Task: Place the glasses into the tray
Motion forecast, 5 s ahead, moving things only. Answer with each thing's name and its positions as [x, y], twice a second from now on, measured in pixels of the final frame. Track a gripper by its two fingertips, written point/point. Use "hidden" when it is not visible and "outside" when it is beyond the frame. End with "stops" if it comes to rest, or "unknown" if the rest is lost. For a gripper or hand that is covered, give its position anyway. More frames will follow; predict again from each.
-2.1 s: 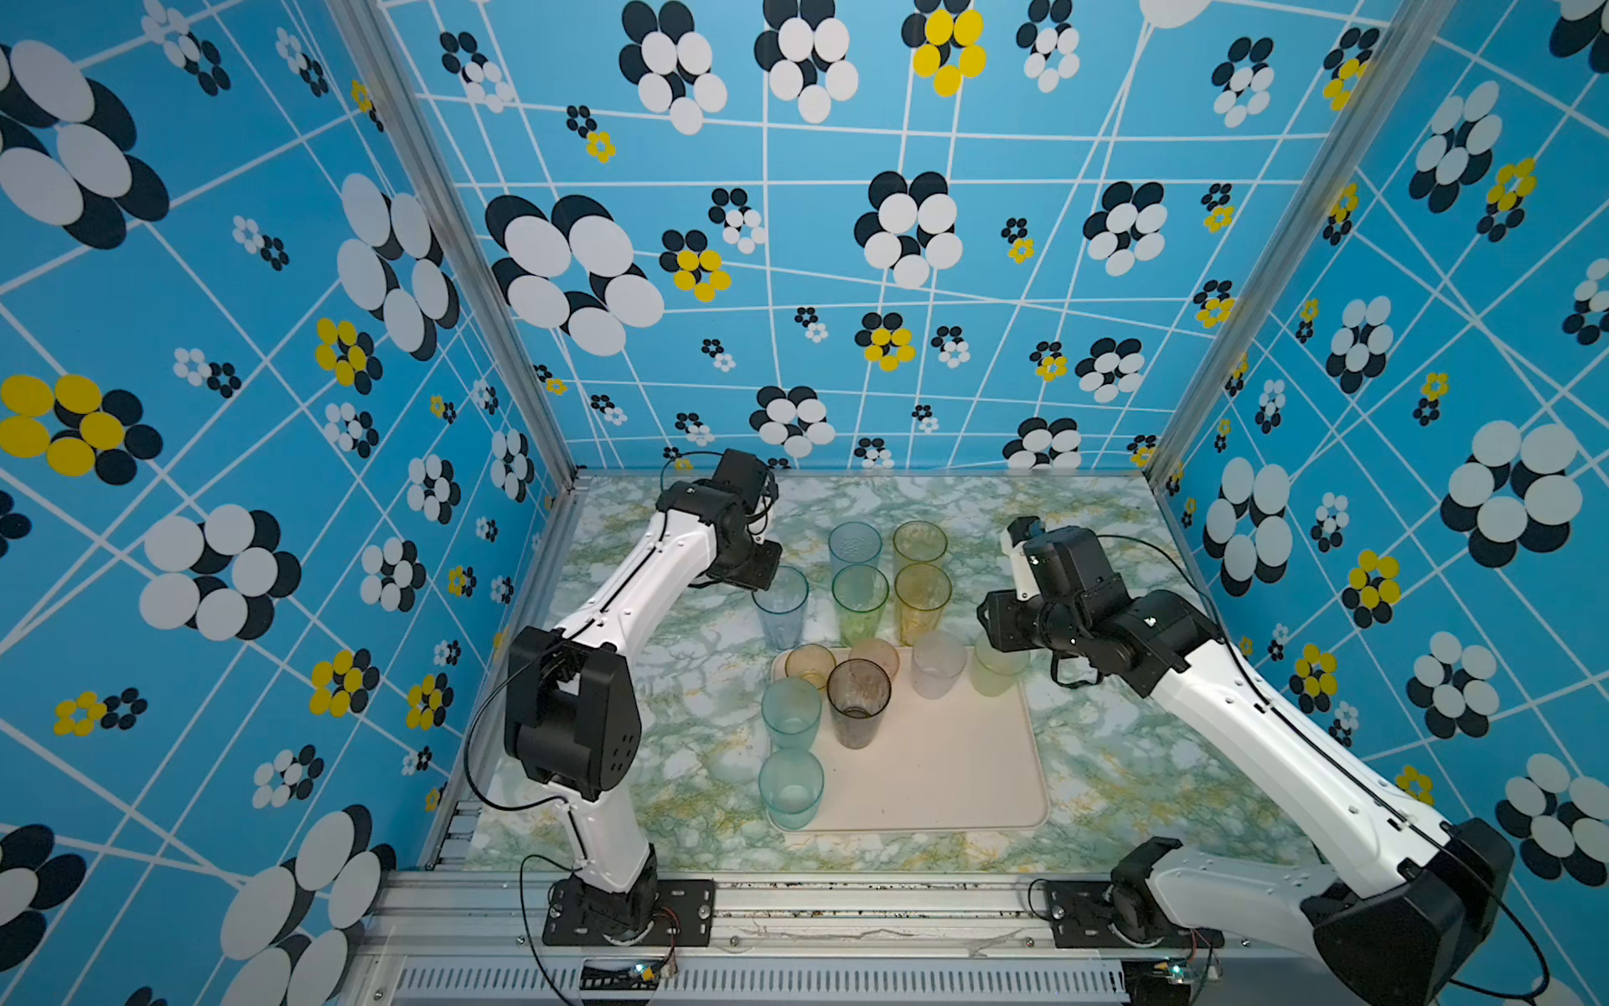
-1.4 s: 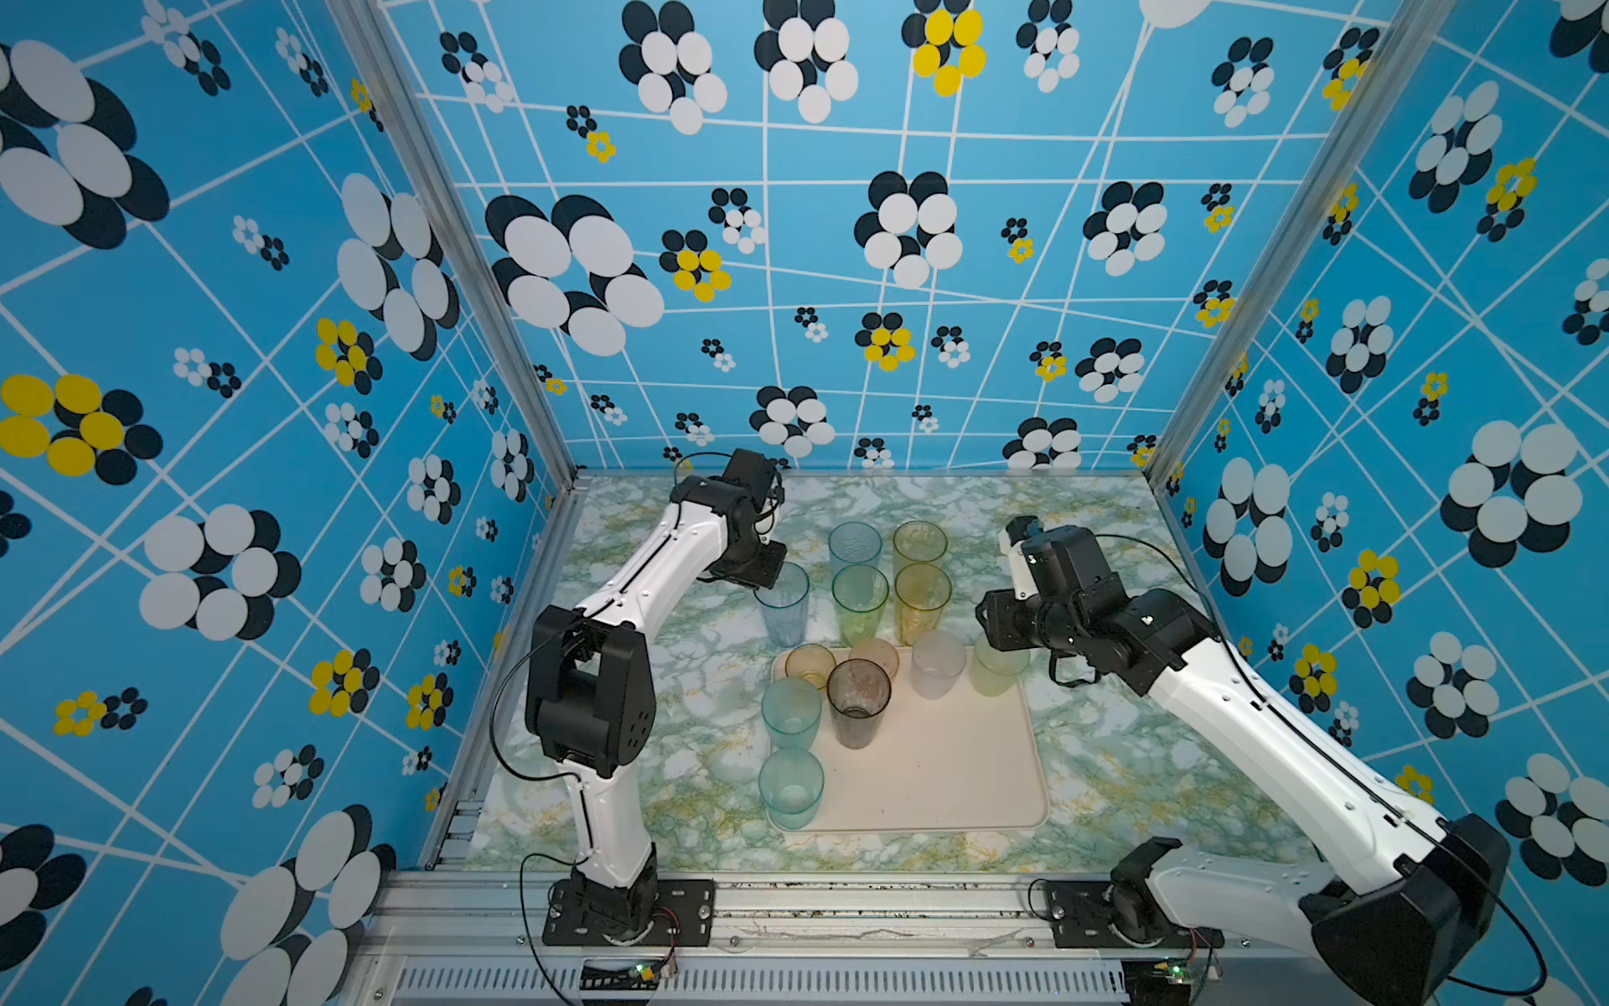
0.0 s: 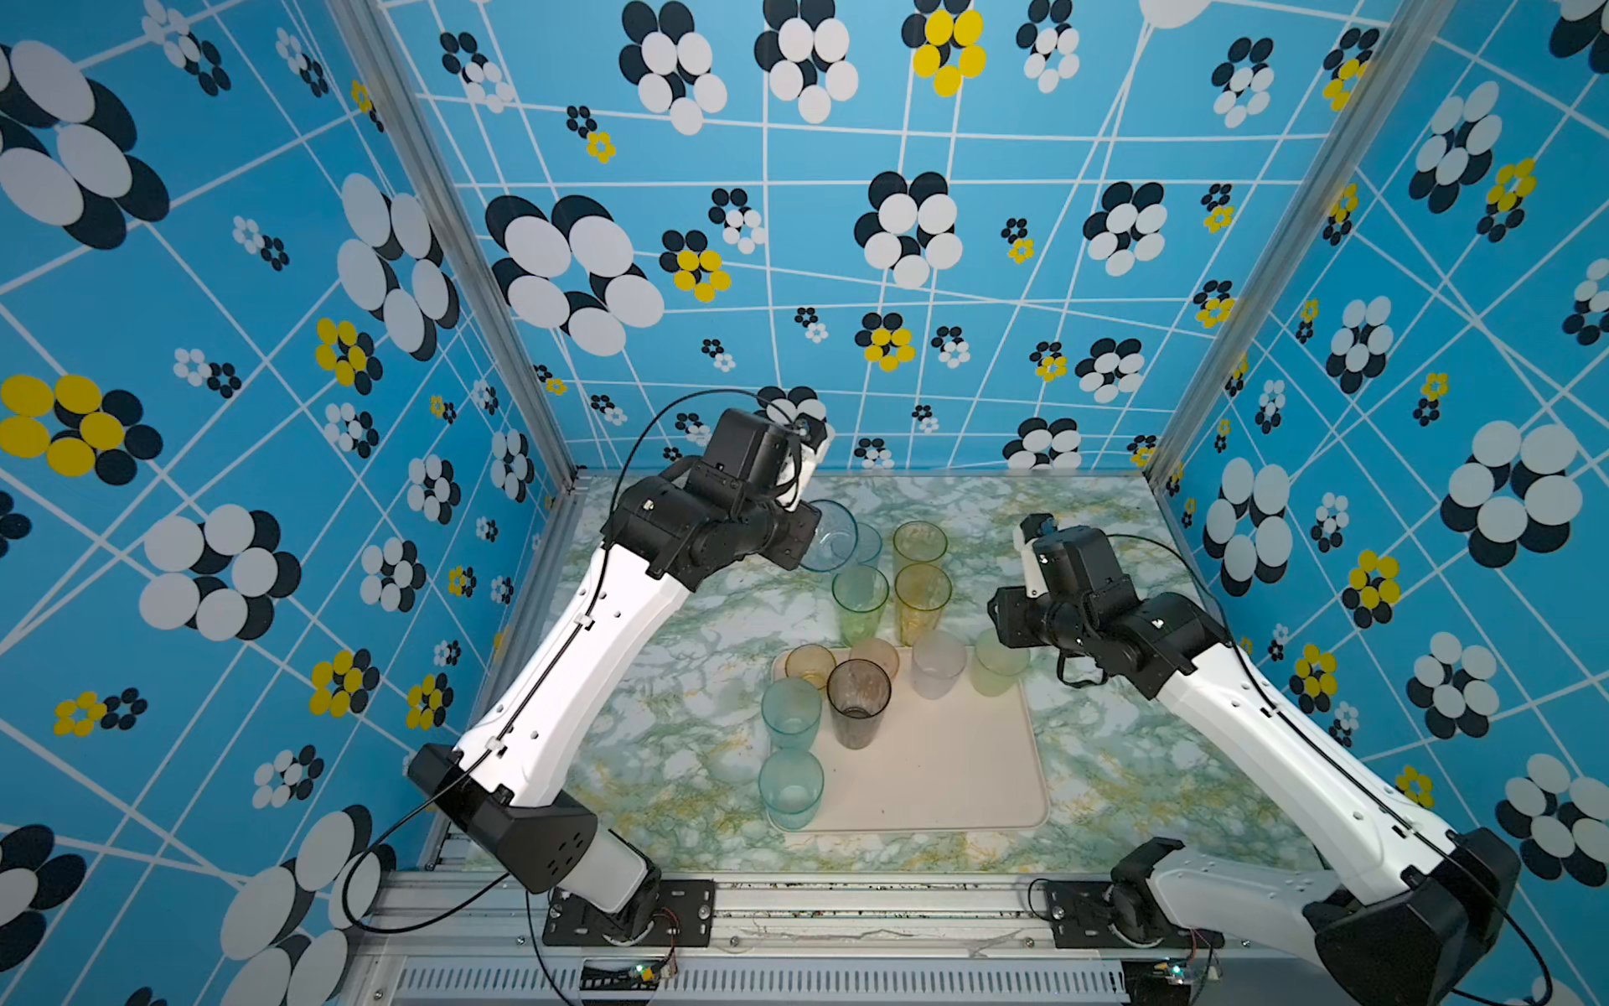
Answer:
tall grey-blue glass: [827, 543] [928, 646] [944, 695] [933, 698] stops
robot's left gripper: [799, 519]/[800, 520] [911, 608]/[912, 609] [936, 664]/[936, 665] [922, 659]/[923, 660] [918, 666]/[918, 666] [914, 668]/[914, 669] [911, 666]/[914, 670] [912, 658]/[918, 667] [909, 625]/[913, 630] [768, 565]/[775, 567] [722, 581]/[728, 581]
robot's right gripper: [990, 607]/[1020, 605] [1013, 601]/[1044, 601] [1017, 607]/[1048, 608] [1015, 611]/[1047, 611] [1011, 612]/[1042, 613] [1009, 613]/[1041, 614] [1007, 614]/[1038, 615] [1006, 614]/[1038, 614] [1007, 614]/[1038, 614] [985, 613]/[1010, 613] [959, 589]/[980, 589]

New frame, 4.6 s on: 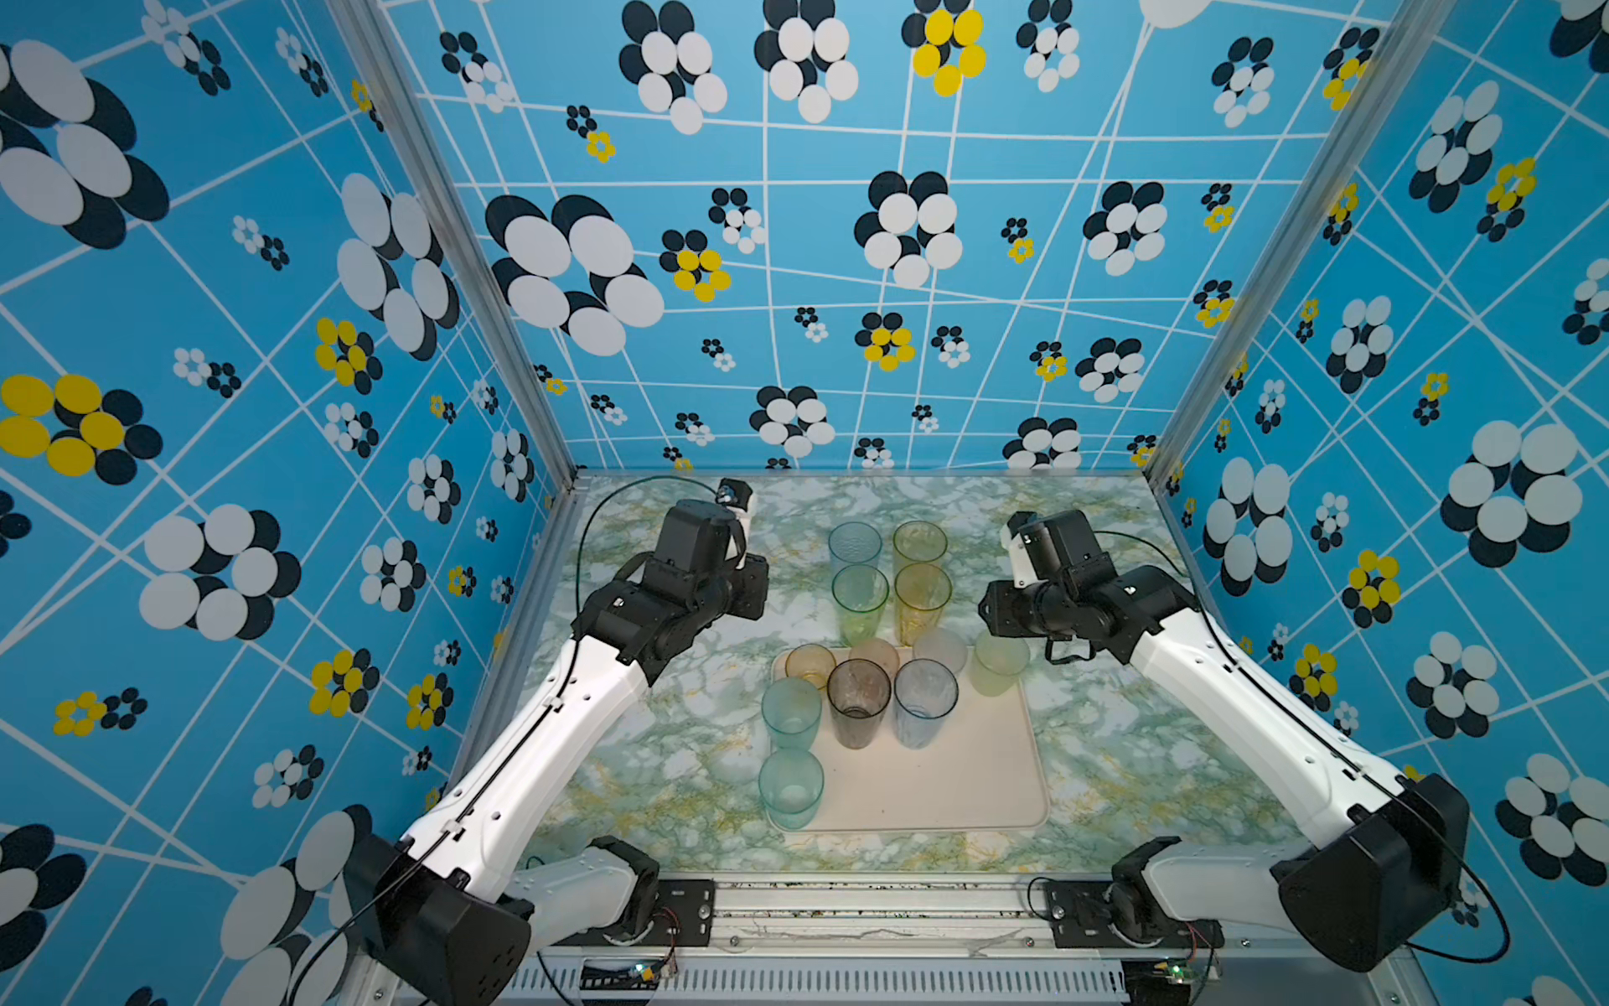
tall amber glass: [920, 604] [920, 604] [920, 604] [920, 604] [920, 604] [920, 604] [923, 602] [956, 583] [1020, 604] [1044, 709] [1020, 703]
robot's left gripper: [751, 566]/[758, 567] [722, 580]/[729, 580] stops
robot's right gripper: [980, 609]/[1005, 609] [957, 589]/[977, 588] [946, 589]/[964, 588] [939, 586]/[954, 585] [940, 588]/[951, 587] [943, 590]/[947, 589] [948, 591]/[951, 591] [975, 565]/[978, 564] [1069, 596]/[1072, 595] [1081, 701]/[1083, 700] [1038, 695]/[1040, 695]

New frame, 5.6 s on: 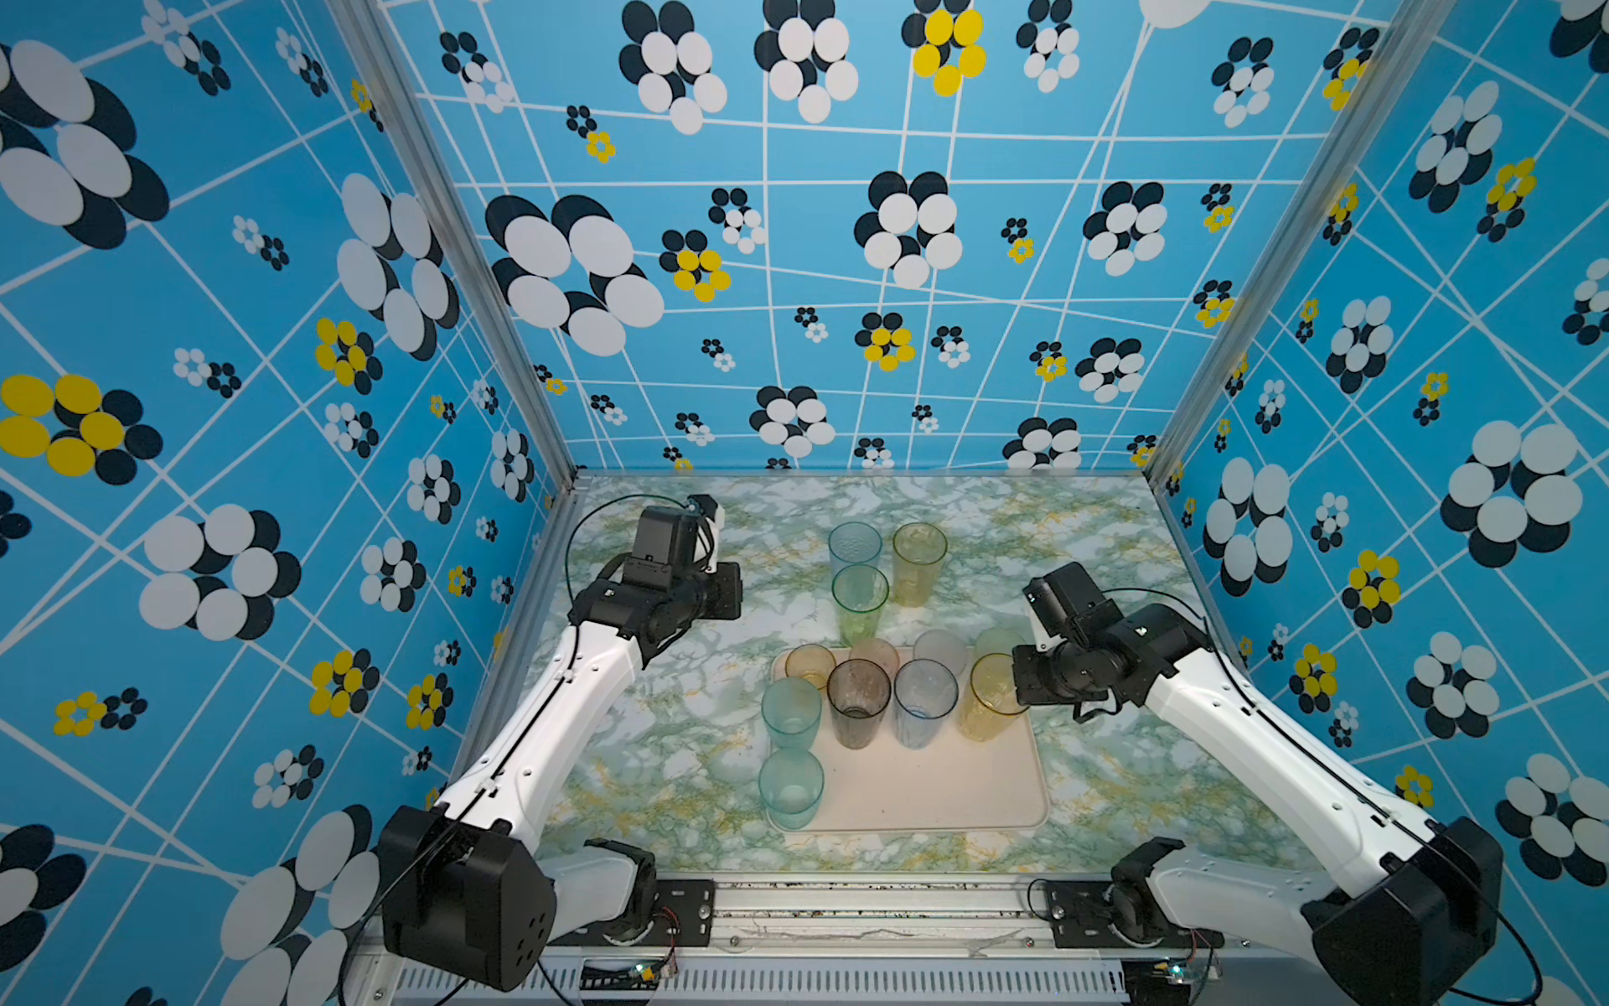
robot's left gripper: [732, 583]/[738, 583] [732, 583]/[738, 583] [732, 583]/[738, 583] [732, 583]/[738, 583] [733, 585]/[739, 585] [765, 561]/[774, 562] [808, 541]/[816, 542] [826, 529]/[836, 531] stops
robot's right gripper: [1027, 683]/[1029, 683] [1033, 682]/[1036, 682] [1036, 687]/[1041, 687] [1031, 690]/[1046, 690] [1027, 689]/[1051, 688] [1035, 644]/[1067, 644] [1027, 619]/[1060, 618] stops

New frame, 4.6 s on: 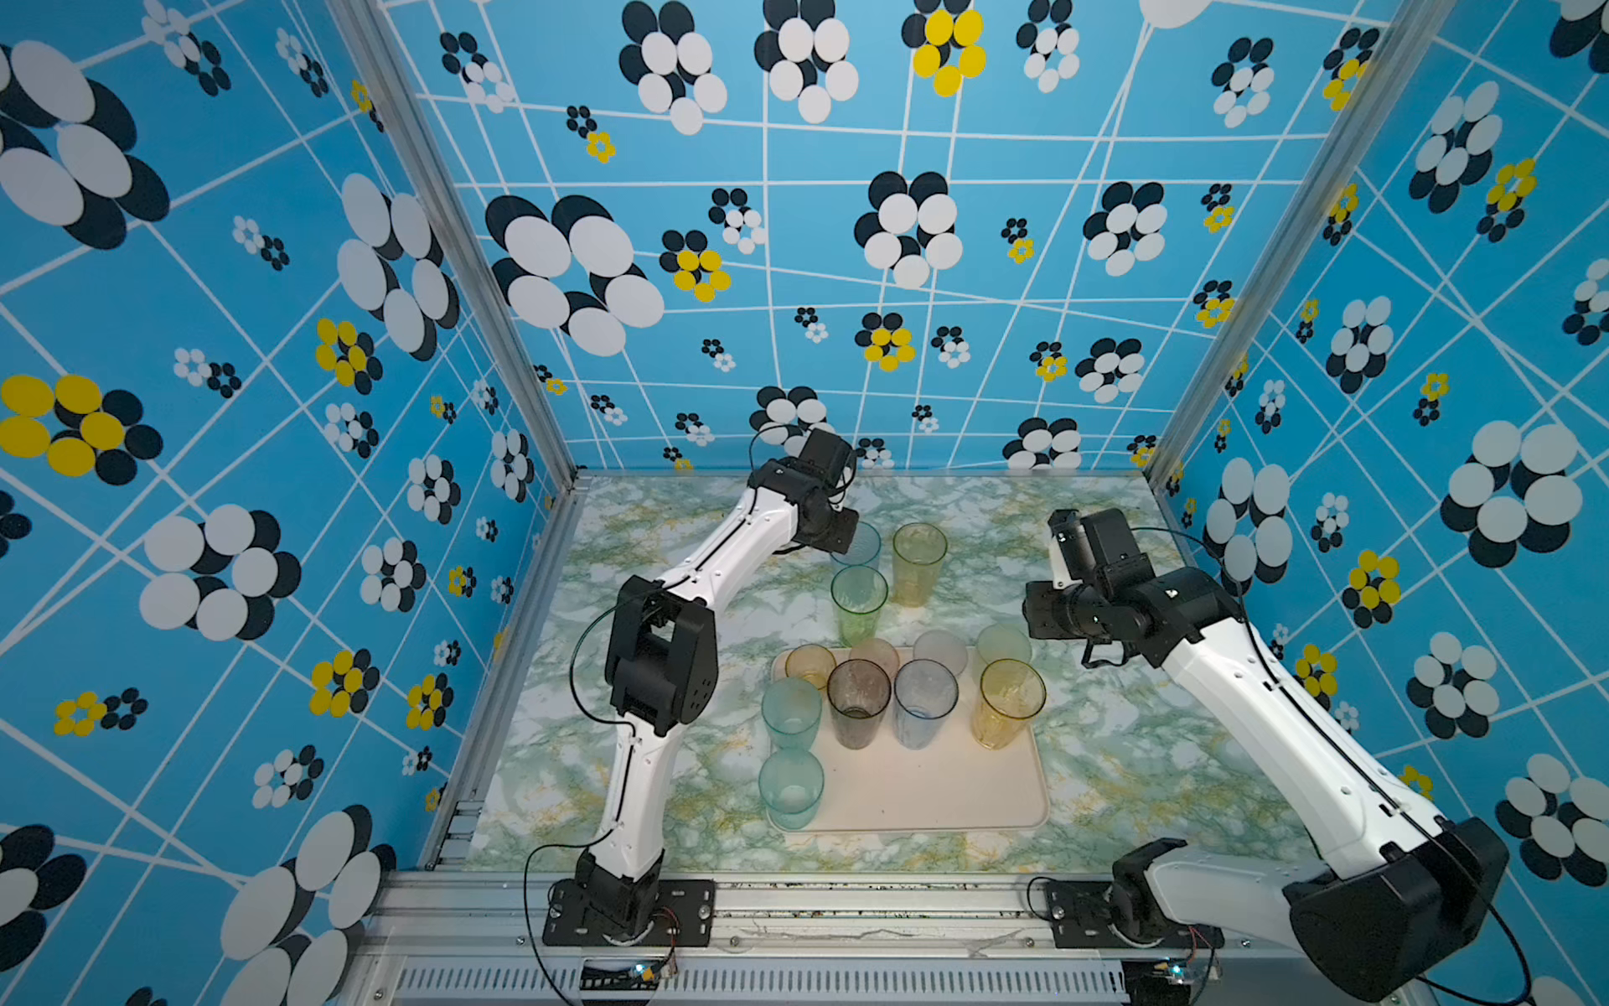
tall blue glass: [855, 558] [851, 555] [842, 532] [830, 512] [842, 591] [882, 752] [877, 772] [867, 770] stops
robot's left gripper: [835, 538]/[836, 538] [832, 536]/[833, 536] [820, 520]/[821, 521] [796, 474]/[797, 475] [802, 552]/[803, 553] [867, 711]/[868, 712] [863, 735]/[864, 736] [851, 732]/[852, 733] stops

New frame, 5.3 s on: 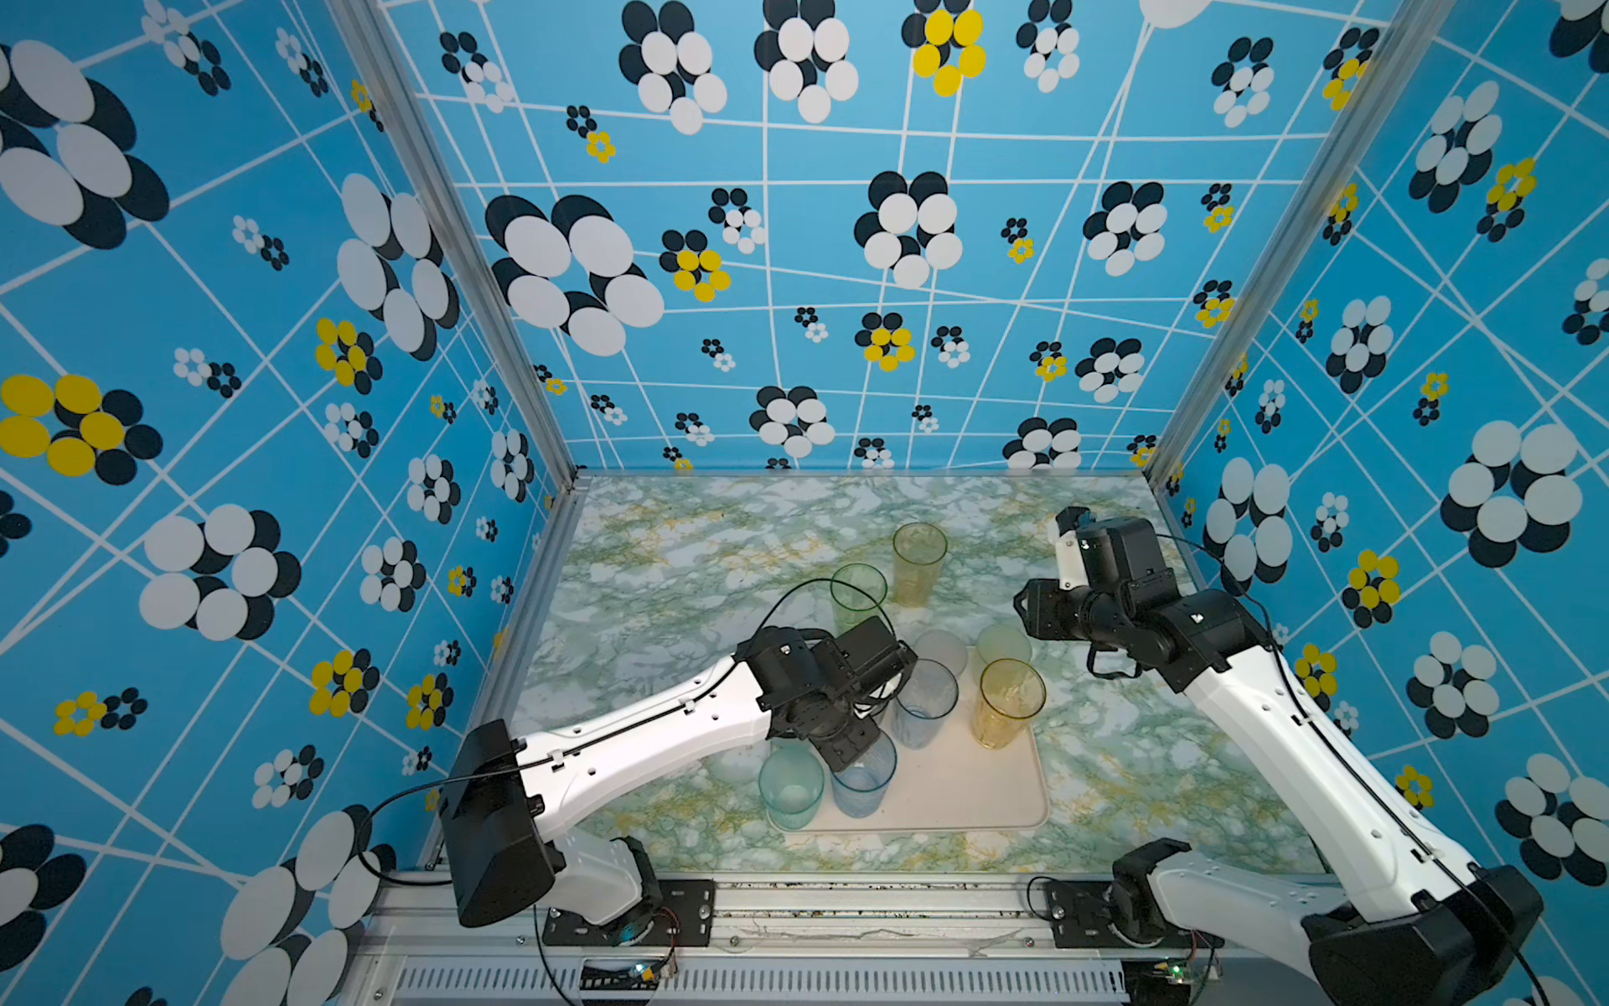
robot's left gripper: [843, 727]/[851, 737] [822, 678]/[832, 688] [743, 619]/[755, 622] [741, 603]/[754, 604] [746, 589]/[760, 589] [746, 583]/[761, 584] stops
robot's right gripper: [1016, 602]/[1046, 602] [1013, 606]/[1043, 606] [973, 590]/[998, 589] [905, 578]/[928, 574] [884, 582]/[905, 577] [874, 581]/[892, 577] [875, 583]/[887, 579] [874, 582]/[883, 579] [875, 589]/[880, 588] [877, 588]/[879, 587] [894, 552]/[896, 551]

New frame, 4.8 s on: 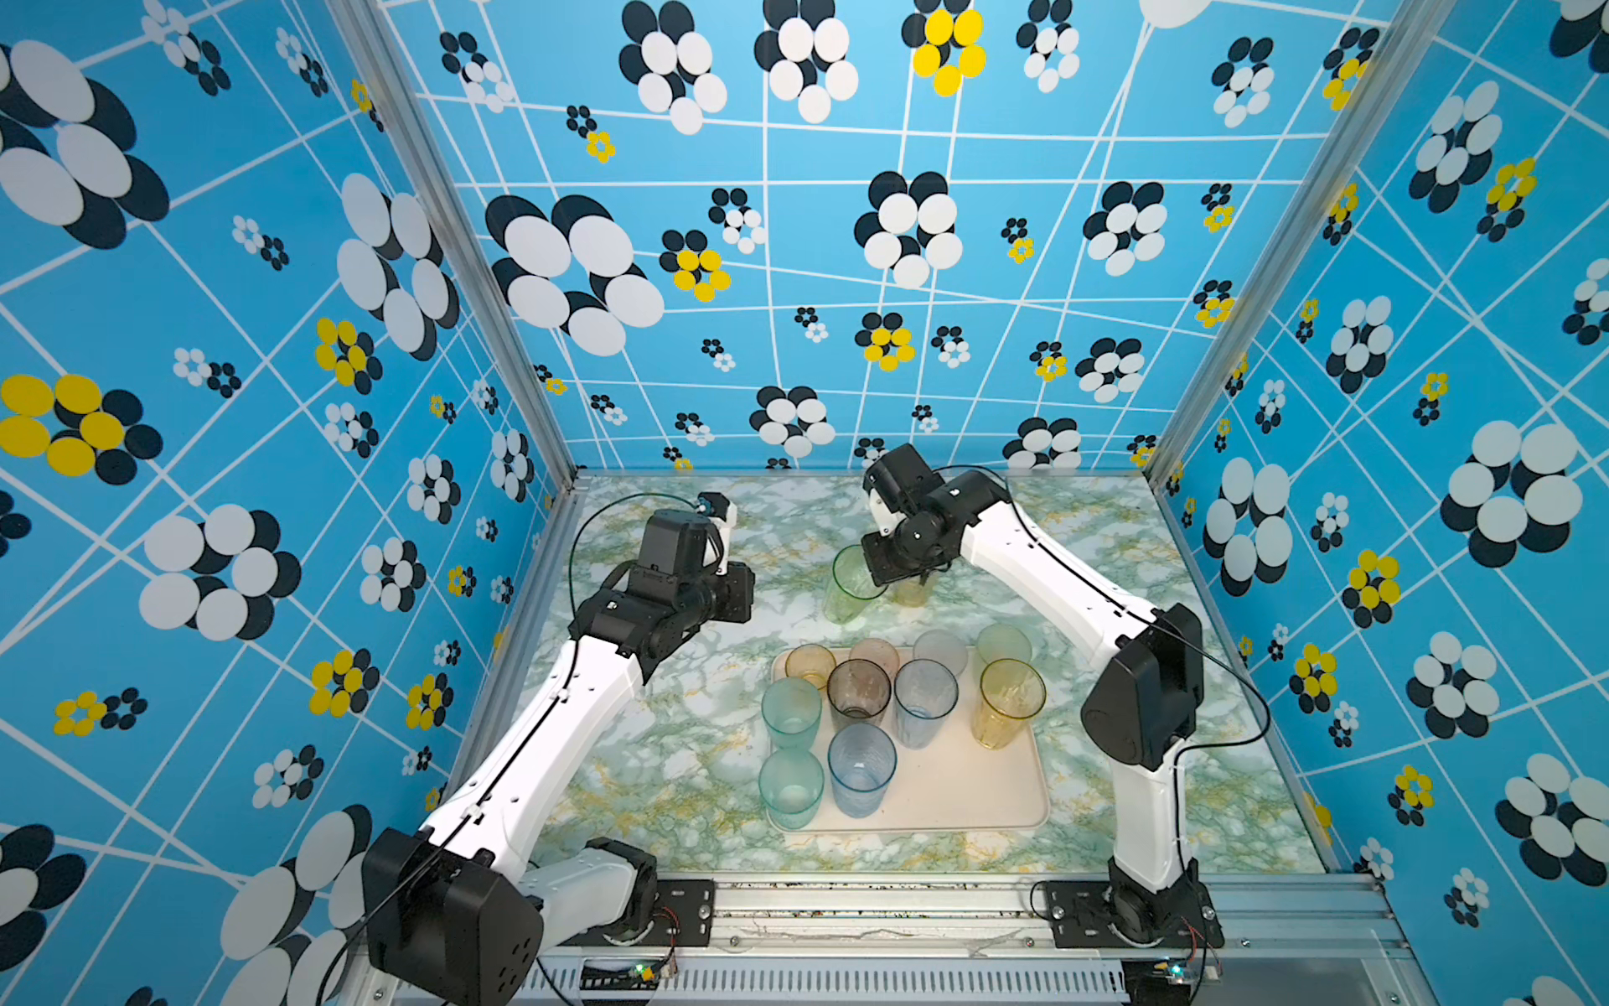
tall green glass: [855, 583] [898, 568] [969, 677] [974, 750] [962, 760] [949, 763] [937, 765] stops
robot's left gripper: [739, 578]/[753, 579] [734, 579]/[749, 580] [735, 556]/[750, 557] [740, 549]/[754, 550] [743, 551]/[757, 552] [743, 551]/[757, 552] [743, 552]/[757, 552] [743, 552]/[758, 553] [747, 552]/[761, 553] [788, 553]/[799, 555] [841, 535]/[852, 538]
robot's right gripper: [879, 568]/[882, 568] [940, 555]/[942, 554] [1004, 670]/[1006, 668] [1007, 737]/[1009, 735] [985, 740]/[987, 739] [969, 746]/[971, 744] [961, 745]/[964, 743] [958, 744]/[965, 740] [953, 743]/[968, 734] [966, 690]/[991, 677] [1016, 640]/[1044, 635]

